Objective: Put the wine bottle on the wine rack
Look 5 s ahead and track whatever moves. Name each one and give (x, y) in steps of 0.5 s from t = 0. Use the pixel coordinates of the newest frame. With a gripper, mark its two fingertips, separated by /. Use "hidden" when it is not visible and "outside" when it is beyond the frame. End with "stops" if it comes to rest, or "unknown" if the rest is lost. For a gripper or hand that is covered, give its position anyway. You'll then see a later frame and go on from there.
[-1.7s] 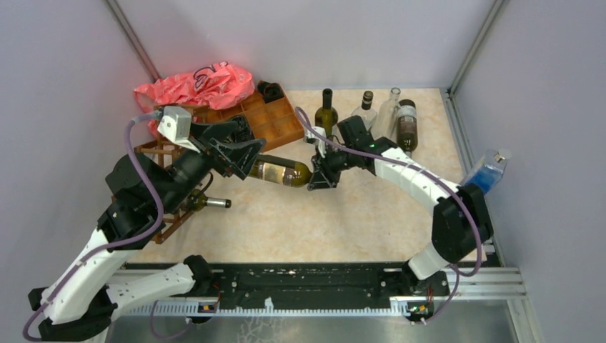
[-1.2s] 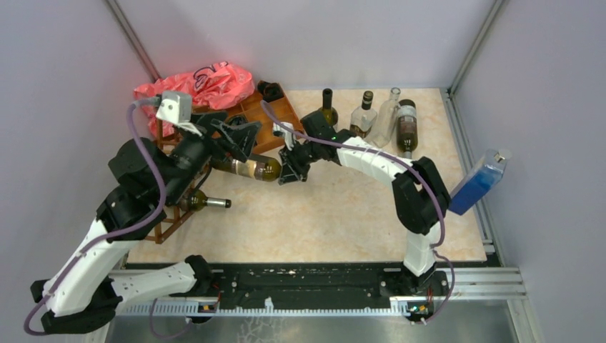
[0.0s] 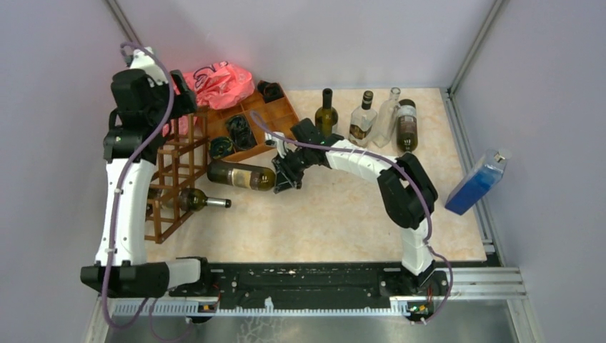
dark wine bottle with tan label: (248, 176) (253, 171) (257, 165) (261, 164) (263, 167) (253, 175) (248, 174) (240, 171) (230, 169) (221, 166) (214, 164)
robot's left gripper: (170, 99)/(194, 94) (177, 118)/(198, 115) (192, 123)/(201, 123) (204, 127)/(208, 127) (211, 128)/(216, 129) (199, 127)/(220, 127) (179, 117)/(205, 117) (167, 126)/(196, 125) (158, 132)/(189, 129) stops
robot's right gripper: (275, 191)/(277, 187) (281, 188)/(283, 183) (286, 182)/(288, 178) (290, 179)/(292, 175) (293, 185)/(295, 181) (277, 193)/(280, 190) (271, 193)/(274, 190) (258, 190)/(262, 188) (245, 186)/(248, 184) (235, 182)/(238, 181) (227, 180)/(231, 179)

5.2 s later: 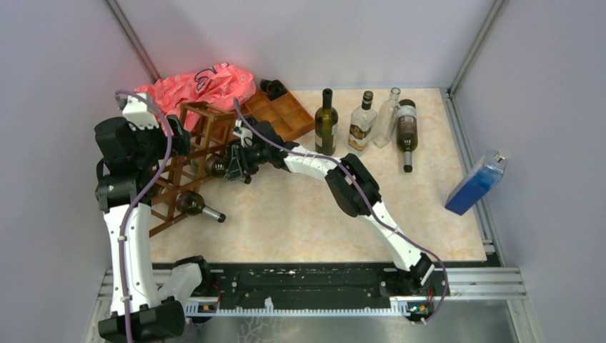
robot's left gripper: (158, 136)/(189, 133) (160, 136)/(191, 133) (165, 134)/(195, 132) (182, 126)/(206, 125) (211, 130)/(225, 132) (273, 155)/(280, 167) (322, 204)/(327, 227) (368, 184)/(380, 209) (400, 174)/(406, 200) (422, 135)/(418, 155) (451, 137)/(442, 159)
robot's right gripper: (224, 181)/(228, 181) (218, 178)/(227, 175) (229, 182)/(241, 171) (254, 180)/(259, 158) (296, 170)/(303, 137) (318, 154)/(335, 123) (342, 161)/(362, 137) (338, 156)/(353, 134) (350, 124)/(369, 102) (372, 96)/(399, 84) (429, 113)/(458, 100)

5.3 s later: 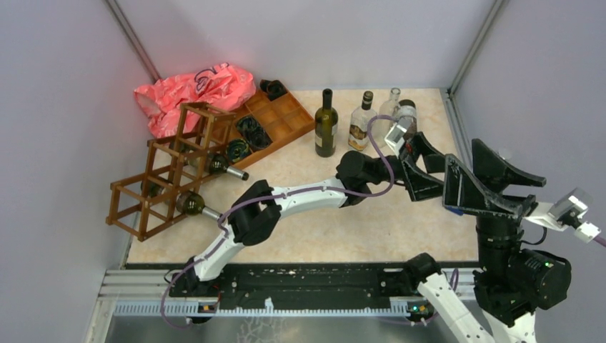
green wine bottle with white label: (326, 126) (326, 126) (326, 126) (326, 126) (326, 126) (326, 126) (326, 126) (326, 126) (312, 135) (291, 153) (276, 187)
robot's left gripper: (462, 167)/(456, 188) (430, 173)/(437, 197) (352, 118)/(373, 137) (307, 110)/(330, 128) (277, 104)/(302, 120) (284, 108)/(306, 121) (308, 112)/(326, 126) (318, 93)/(335, 106) (326, 97)/(332, 103) (299, 127)/(304, 136) (287, 172)/(291, 181)
robot's right gripper: (450, 149)/(475, 136) (469, 93)/(502, 93) (443, 107)/(485, 104) (391, 92)/(445, 71) (343, 49)/(383, 37) (349, 117)/(381, 111) (347, 161)/(373, 157) (345, 167)/(370, 162) (346, 168)/(370, 163) (339, 172)/(361, 167) (333, 170)/(349, 178)

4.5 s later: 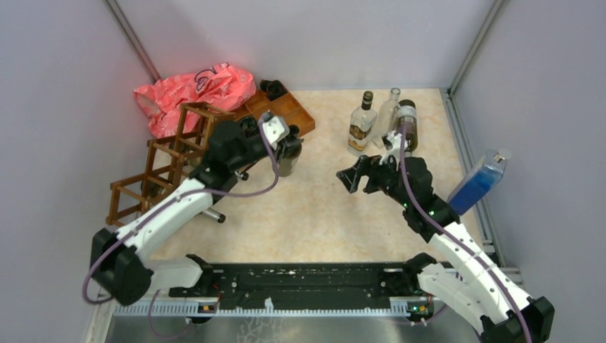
green wine bottle with white label: (290, 154) (276, 189) (286, 191) (291, 191) (295, 190) (295, 181) (292, 178) (289, 178) (287, 181) (288, 184) (292, 193)
robot's left gripper: (298, 129)/(303, 138) (287, 174)/(291, 183) (300, 184)/(304, 194) (300, 183)/(304, 193) (304, 182)/(308, 191) (311, 174)/(315, 184) (305, 175)/(308, 185) (296, 173)/(299, 183) (292, 167)/(296, 176) (289, 155)/(293, 163) (295, 163)/(299, 170)
robot's right gripper: (339, 172)/(360, 167) (333, 169)/(348, 178) (327, 175)/(335, 193) (331, 174)/(329, 197) (319, 173)/(314, 198) (305, 168)/(298, 193) (292, 164)/(285, 189) (304, 160)/(306, 180) (312, 168)/(327, 169) (309, 196)/(328, 175) (307, 205)/(322, 181)

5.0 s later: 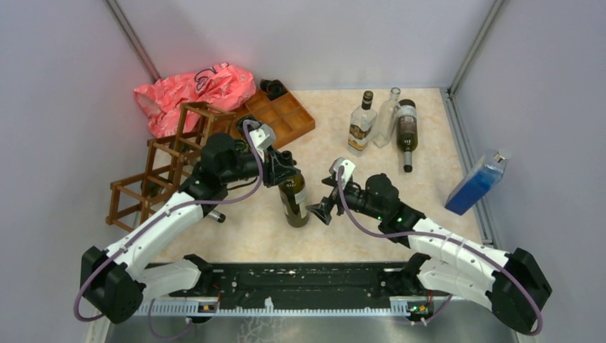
green wine bottle with white label: (293, 193) (301, 194) (310, 195) (318, 193) (325, 189) (331, 187) (331, 187) (307, 177) (296, 186) (294, 207) (291, 216)
robot's left gripper: (296, 163)/(300, 170) (306, 161)/(309, 168) (305, 149)/(312, 166) (281, 158)/(293, 182) (300, 183)/(309, 201) (322, 190)/(330, 205) (325, 194)/(331, 208) (300, 176)/(307, 194) (285, 189)/(289, 208) (283, 201)/(279, 225) (282, 204)/(276, 228)
robot's right gripper: (306, 206)/(321, 181) (293, 201)/(309, 181) (291, 196)/(304, 182) (316, 180)/(332, 179) (325, 167)/(337, 178) (325, 169)/(337, 182) (325, 169)/(336, 182) (328, 165)/(345, 171) (331, 185)/(352, 174) (325, 202)/(338, 178) (322, 232)/(326, 211)

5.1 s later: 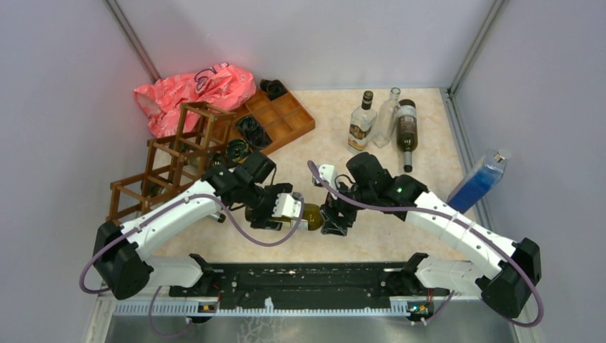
green wine bottle with white label: (291, 216) (291, 216) (293, 217) (303, 213) (306, 201) (285, 193) (260, 187) (249, 184) (235, 186) (226, 188) (214, 185)
robot's left gripper: (283, 204)/(276, 229) (284, 203)/(277, 228) (282, 204)/(275, 229) (286, 189)/(282, 220) (268, 143)/(284, 177) (270, 122)/(289, 152) (263, 122)/(280, 153) (262, 118)/(281, 149) (260, 117)/(280, 147) stops
robot's right gripper: (322, 231)/(327, 210) (320, 233)/(325, 217) (322, 233)/(324, 226) (328, 232)/(331, 226) (332, 224)/(336, 219) (307, 214)/(311, 210) (283, 209)/(286, 204) (269, 203)/(273, 199) (255, 206)/(259, 202) (247, 207)/(251, 203) (236, 202)/(240, 198)

